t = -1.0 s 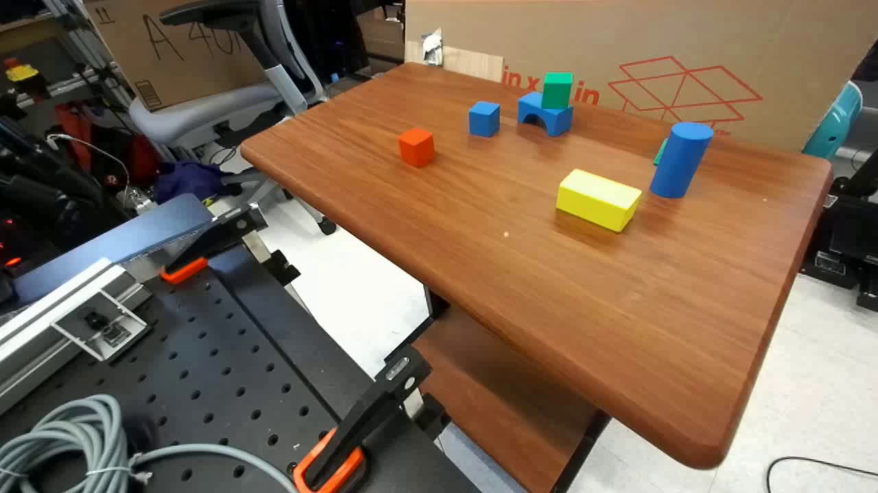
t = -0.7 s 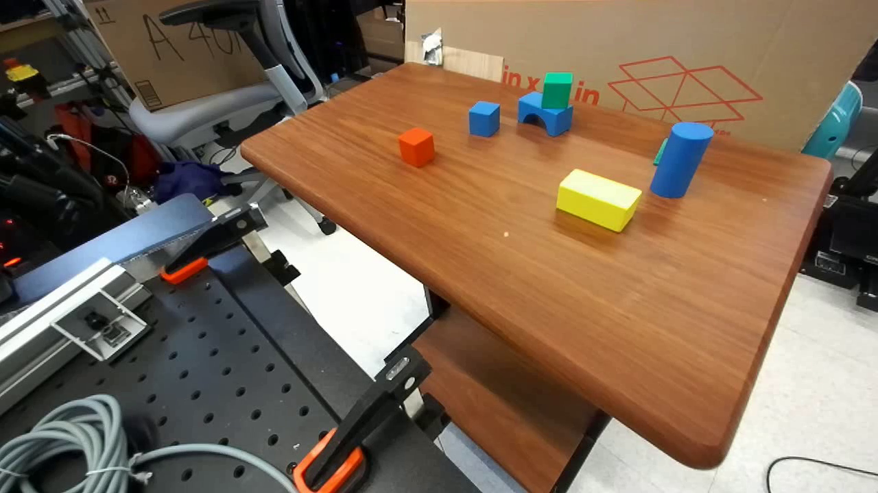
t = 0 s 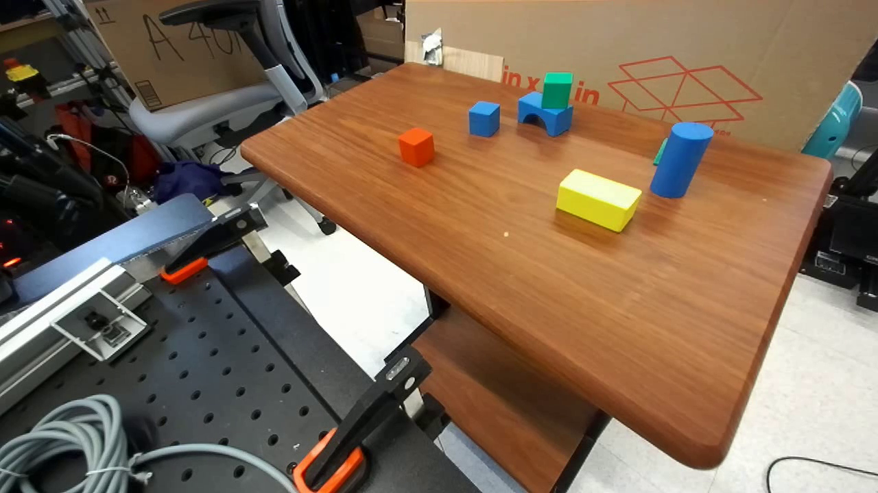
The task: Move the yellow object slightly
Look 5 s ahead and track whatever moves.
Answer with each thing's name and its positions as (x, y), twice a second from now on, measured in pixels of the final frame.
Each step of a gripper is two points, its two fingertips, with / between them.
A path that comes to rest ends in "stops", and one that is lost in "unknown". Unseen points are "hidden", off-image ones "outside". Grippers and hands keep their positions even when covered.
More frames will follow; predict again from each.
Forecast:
gripper: outside outside outside outside outside outside (757, 33)/(611, 13) (716, 108)/(600, 81) (685, 160)/(584, 126) (658, 194)/(567, 156) (634, 228)/(556, 191)

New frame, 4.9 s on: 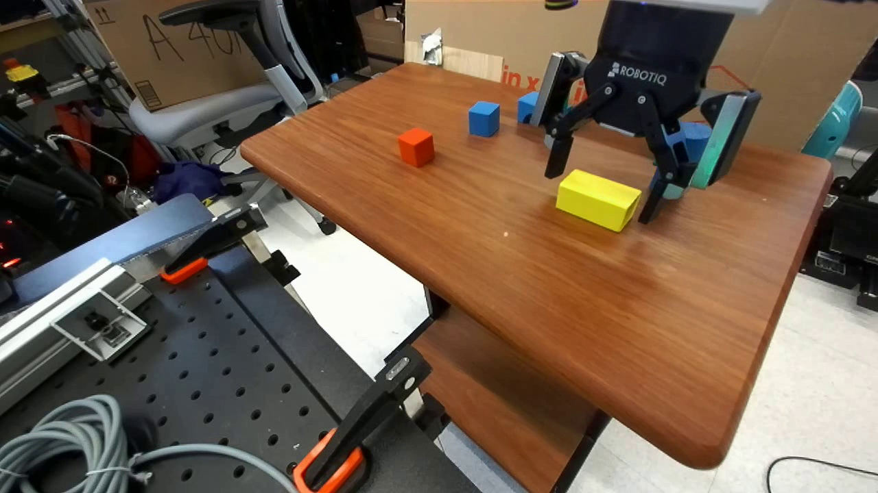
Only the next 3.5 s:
yellow rectangular block: (598, 200) (598, 194) (555, 150) (518, 121) (500, 128) (488, 141) (485, 164) (483, 182)
gripper: (640, 220)/(556, 180) (624, 221)/(564, 195) (599, 187)/(542, 165) (532, 134)/(478, 116) (517, 145)/(464, 127) (514, 167)/(462, 147) (506, 200)/(456, 177) (518, 195)/(450, 165)

